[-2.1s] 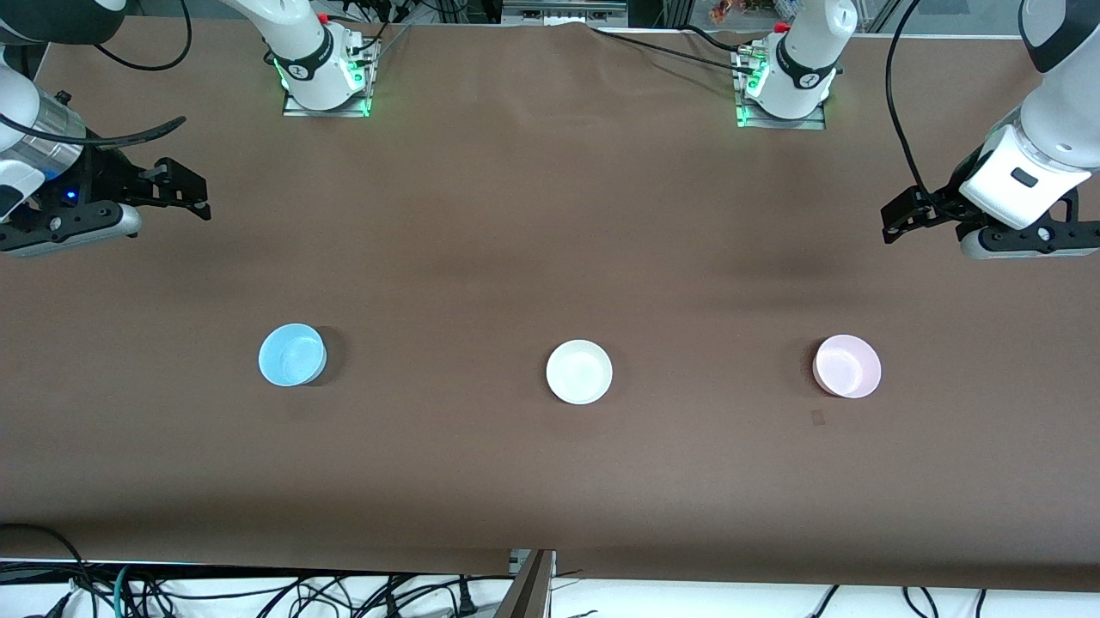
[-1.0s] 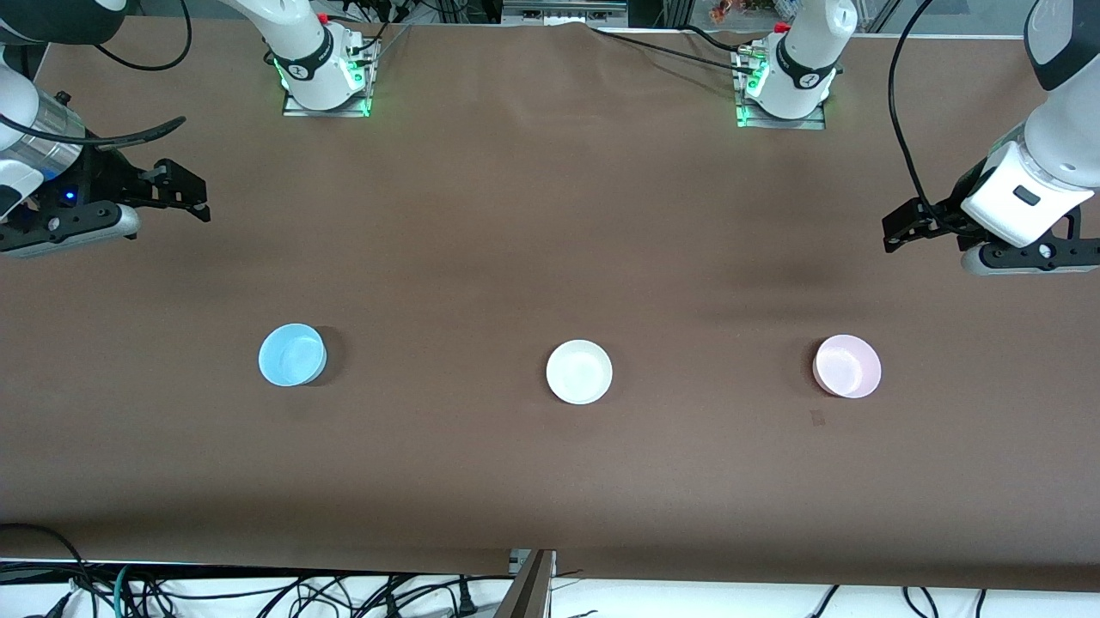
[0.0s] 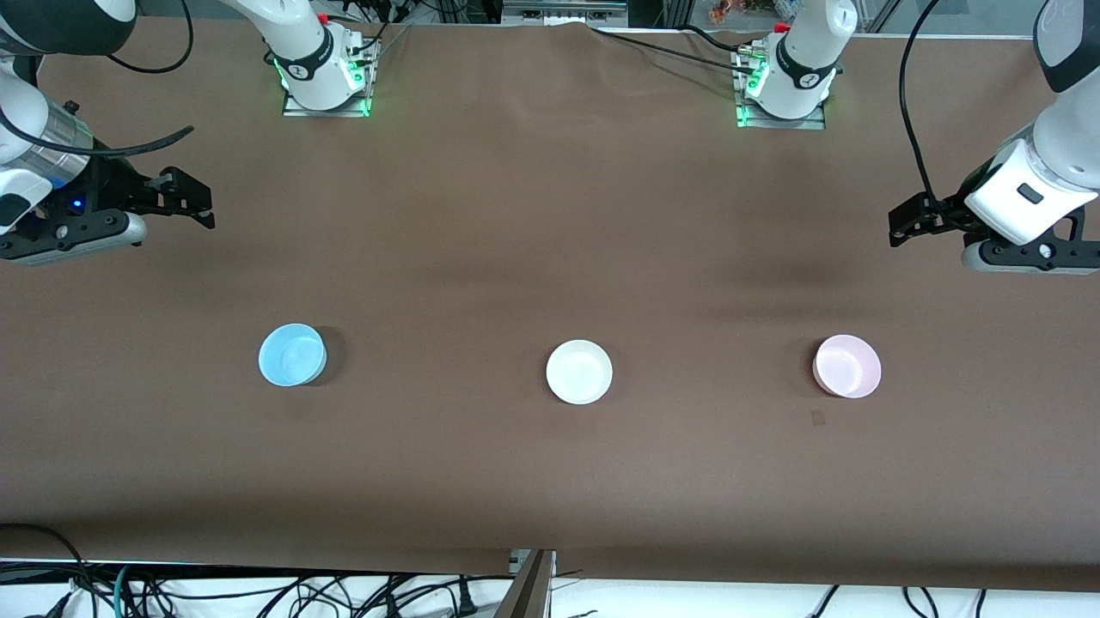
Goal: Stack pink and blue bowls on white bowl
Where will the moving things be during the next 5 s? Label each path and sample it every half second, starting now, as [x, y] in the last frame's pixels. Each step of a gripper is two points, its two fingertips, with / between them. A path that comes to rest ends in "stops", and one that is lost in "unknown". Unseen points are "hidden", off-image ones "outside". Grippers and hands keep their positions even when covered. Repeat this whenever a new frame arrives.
pink bowl: [847, 366] [847, 366] [847, 366] [847, 366] [847, 366] [847, 365] [839, 358] [776, 341] [645, 321] [584, 347] [579, 366]
robot's left gripper: [894, 240]/[962, 242] [887, 259]/[951, 260] [894, 331]/[956, 331] [866, 379]/[918, 390] [853, 370]/[896, 382] [857, 369]/[880, 379] [867, 372]/[869, 373] [803, 362]/[804, 363] [673, 334]/[675, 335] [613, 362]/[614, 362] [608, 379]/[610, 380]
robot's right gripper: [141, 240]/[208, 224] [136, 241]/[204, 226] [137, 243]/[205, 228] [136, 243]/[205, 228] [128, 246]/[198, 231] [139, 257]/[207, 244] [165, 273]/[228, 260] [195, 287]/[252, 276] [203, 308]/[255, 292] [210, 323]/[258, 310] [240, 354]/[285, 344]

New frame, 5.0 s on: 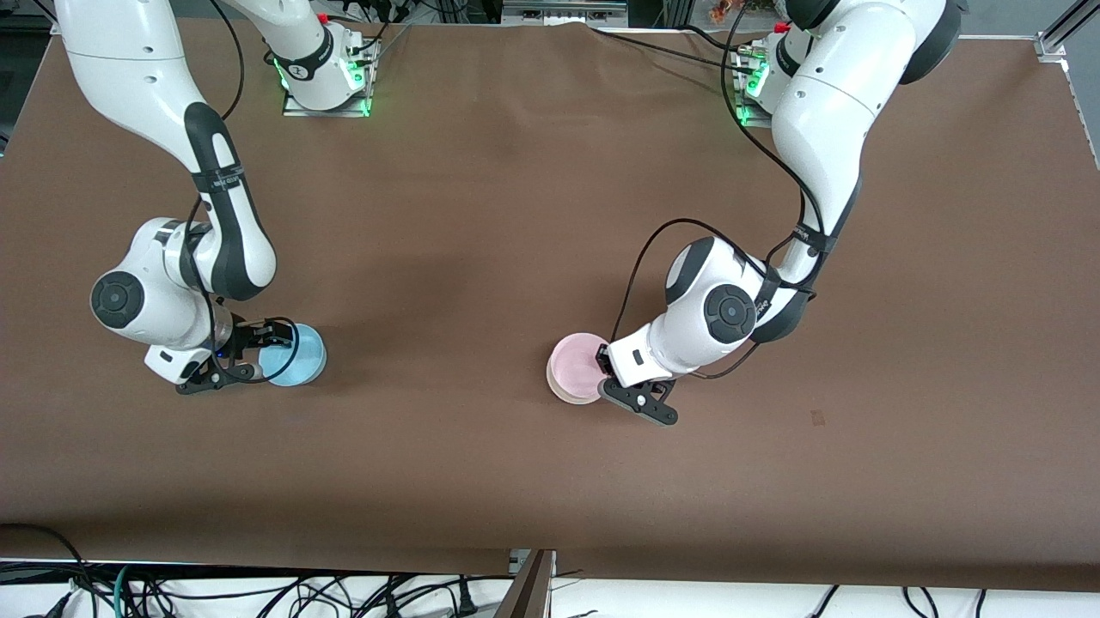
blue bowl: [292, 354] [292, 354] [302, 354] [307, 361] [338, 370] [406, 364] [496, 348] [562, 361] [568, 363] [573, 366] [577, 367]
robot's left gripper: [608, 379]/[610, 379] [608, 381]/[609, 382] [596, 375]/[622, 389] [603, 365]/[646, 388] [684, 339]/[734, 363] [777, 300]/[841, 320] [840, 309]/[912, 323] [882, 290]/[951, 295] [903, 290]/[976, 296] [897, 265]/[966, 271] [898, 265]/[967, 271]
robot's right gripper: [240, 354]/[285, 344] [253, 356]/[284, 350] [278, 357]/[279, 357] [280, 363]/[281, 363] [308, 370]/[309, 370] [381, 357]/[382, 357] [472, 341]/[473, 341] [540, 352]/[541, 353] [552, 347]/[553, 348] [552, 357]/[554, 357] [553, 360]/[554, 361]

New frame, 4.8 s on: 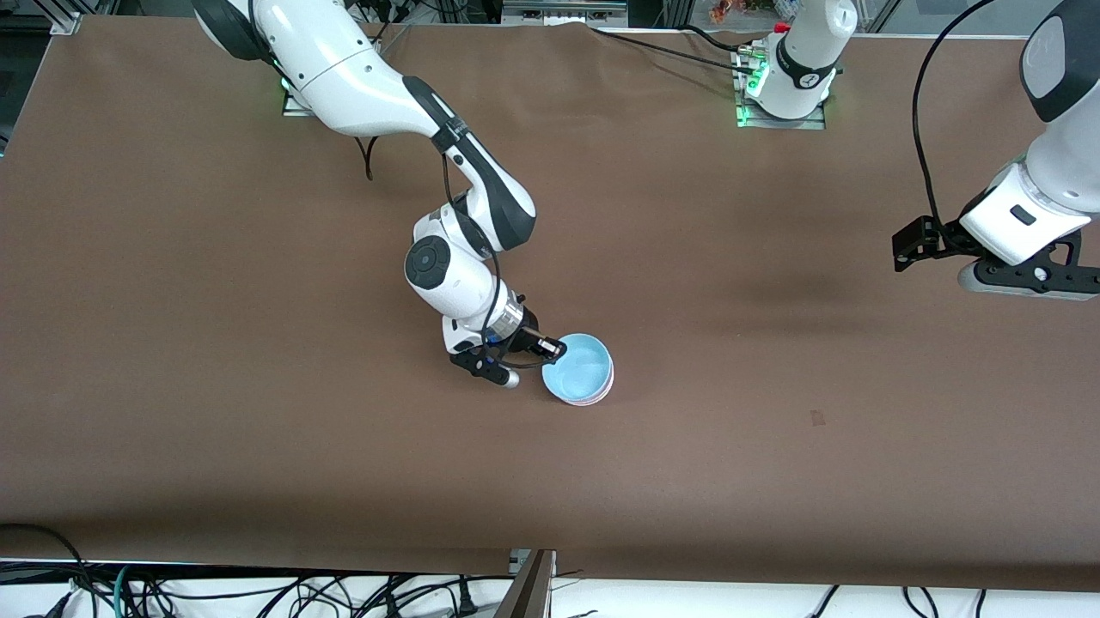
robot's right gripper: [552, 359]/[553, 360] [554, 359]/[555, 359] [555, 357]/[557, 357] [549, 362]/[550, 362] [548, 362]/[552, 364] [541, 352]/[574, 367] [512, 362]/[551, 383] [372, 343]/[419, 366] [213, 244]/[269, 255] [218, 233]/[274, 237] [203, 226]/[263, 227]

